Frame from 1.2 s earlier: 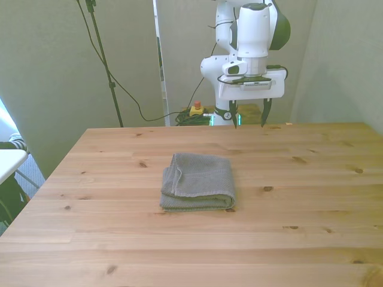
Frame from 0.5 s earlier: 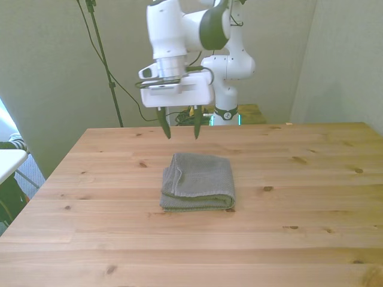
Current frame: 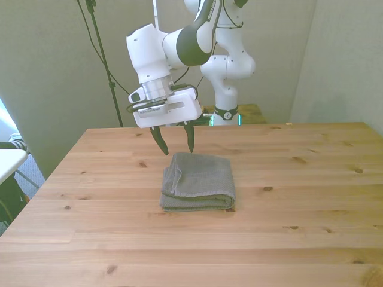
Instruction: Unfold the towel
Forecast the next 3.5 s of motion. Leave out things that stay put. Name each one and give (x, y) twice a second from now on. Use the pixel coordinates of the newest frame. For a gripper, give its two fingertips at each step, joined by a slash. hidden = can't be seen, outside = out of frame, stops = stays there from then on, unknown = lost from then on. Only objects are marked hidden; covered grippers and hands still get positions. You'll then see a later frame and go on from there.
gray towel: (198, 182) (198, 182) (198, 182) (200, 182) (202, 182) (221, 182) (238, 183) (236, 184)
gripper: (168, 152)/(191, 150) (171, 160)/(193, 158) (172, 161)/(195, 158) (177, 161)/(190, 159) (194, 154)/(198, 153) (256, 146)/(256, 146) (282, 156)/(282, 156) (278, 159)/(287, 155)

